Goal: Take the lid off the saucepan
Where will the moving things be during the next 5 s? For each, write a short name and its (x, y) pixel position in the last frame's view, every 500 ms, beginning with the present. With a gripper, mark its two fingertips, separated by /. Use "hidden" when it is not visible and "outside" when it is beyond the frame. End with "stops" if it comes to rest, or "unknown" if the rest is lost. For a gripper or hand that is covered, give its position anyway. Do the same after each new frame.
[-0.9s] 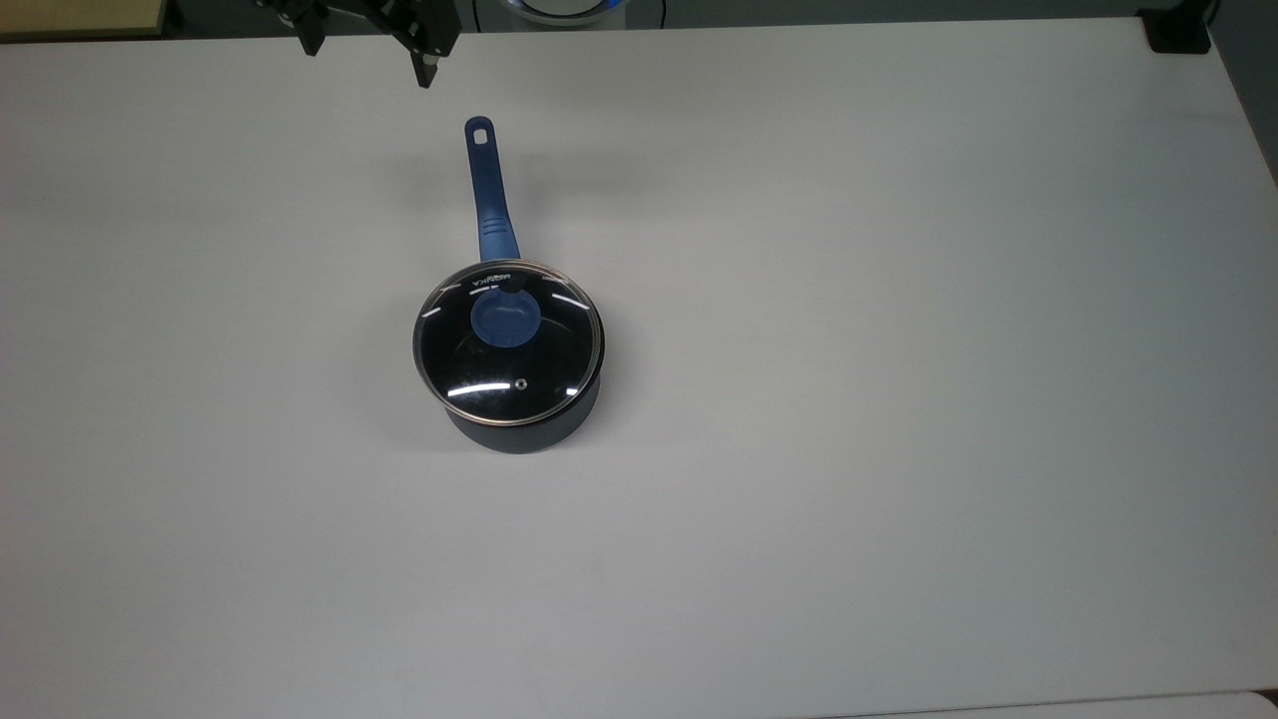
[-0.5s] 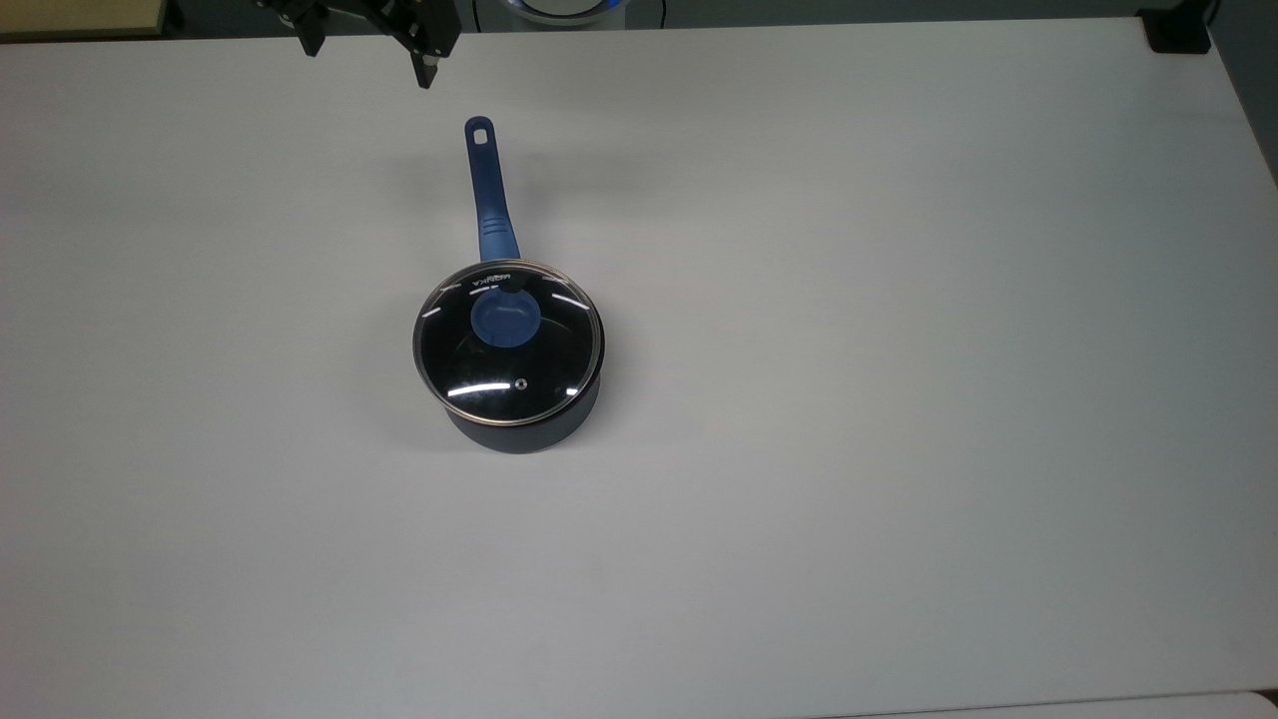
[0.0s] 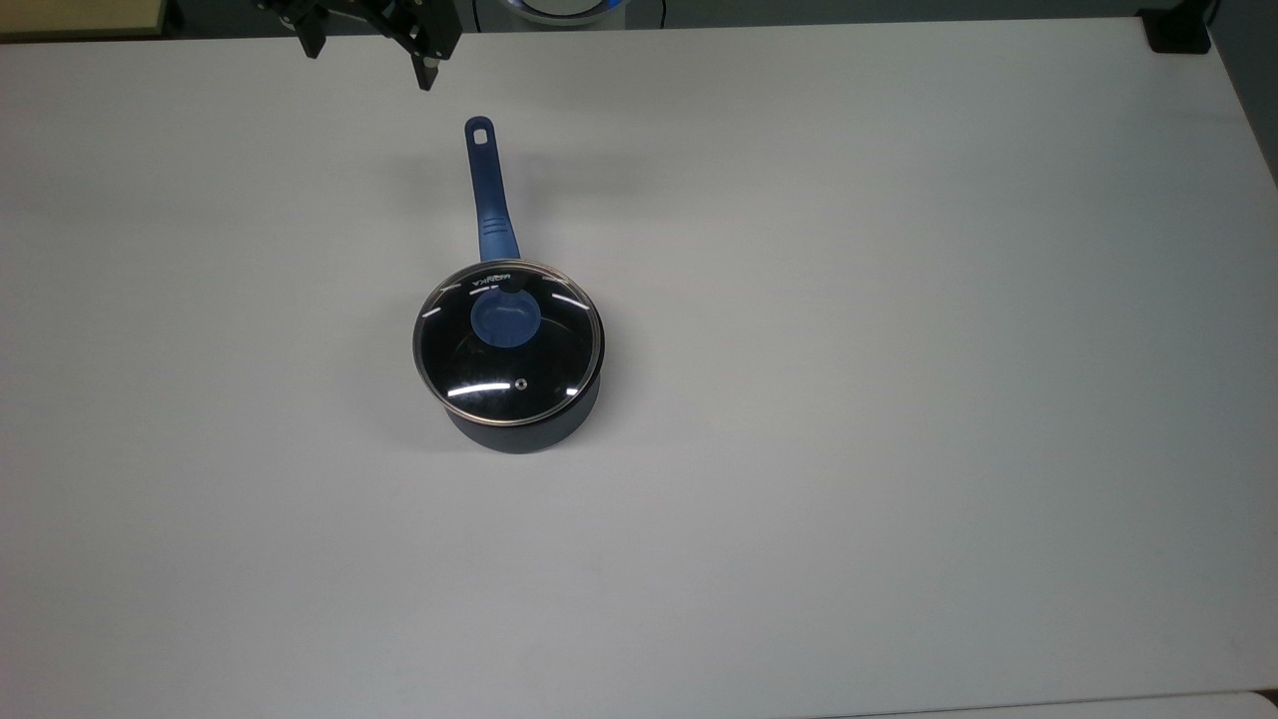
glass lid with blue knob: (507, 340) (507, 340) (507, 340) (507, 340) (507, 340) (507, 340) (509, 341) (489, 340) (446, 289) (462, 261) (587, 243)
gripper: (323, 54)/(424, 82) (333, 77)/(433, 106) (364, 162)/(462, 187) (431, 240)/(523, 270) (448, 291)/(538, 320) (467, 310)/(557, 336) (476, 320)/(540, 336) (457, 319)/(520, 335) (414, 271)/(481, 284) (388, 225)/(458, 236) (561, 218)/(631, 222)

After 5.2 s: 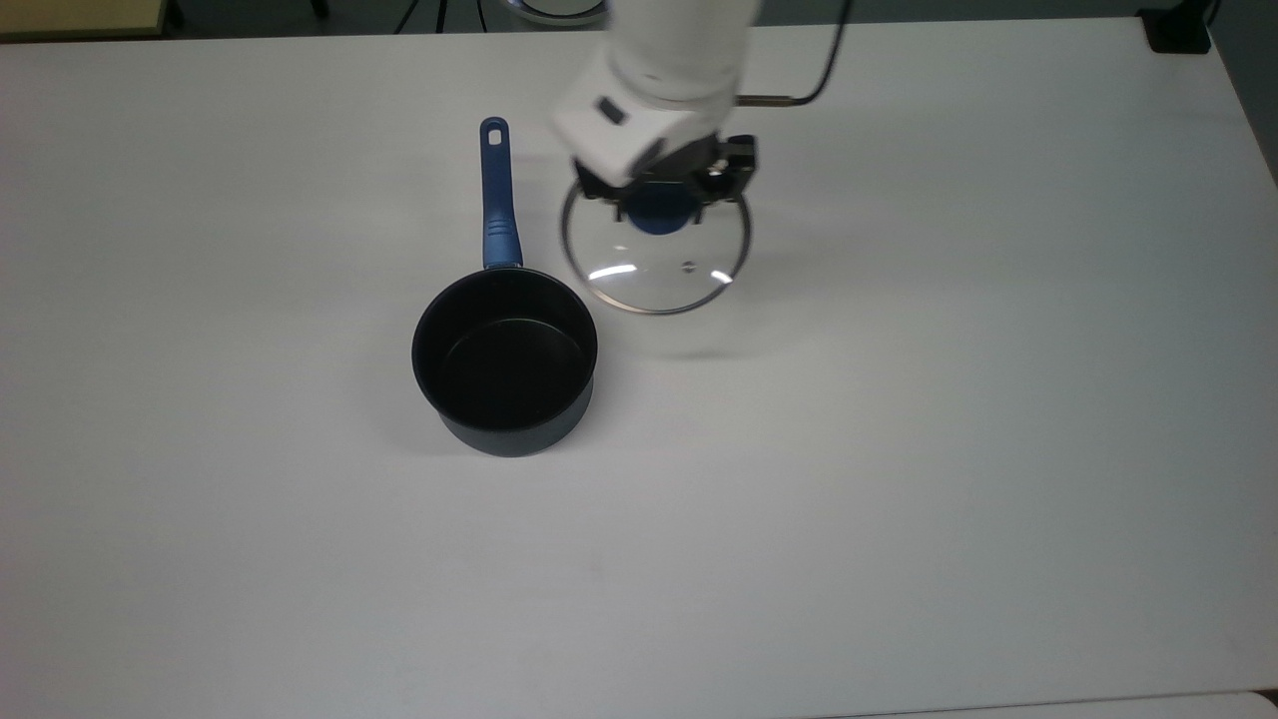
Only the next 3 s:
glass lid with blue knob: (657, 234) (741, 212) (763, 244) (763, 265) (763, 276) stops
gripper: (624, 212)/(692, 214) (717, 199)/(778, 197) (744, 236)/(803, 238) (739, 252)/(797, 255) (744, 259)/(800, 262) (744, 259)/(802, 262) (731, 251)/(813, 256)

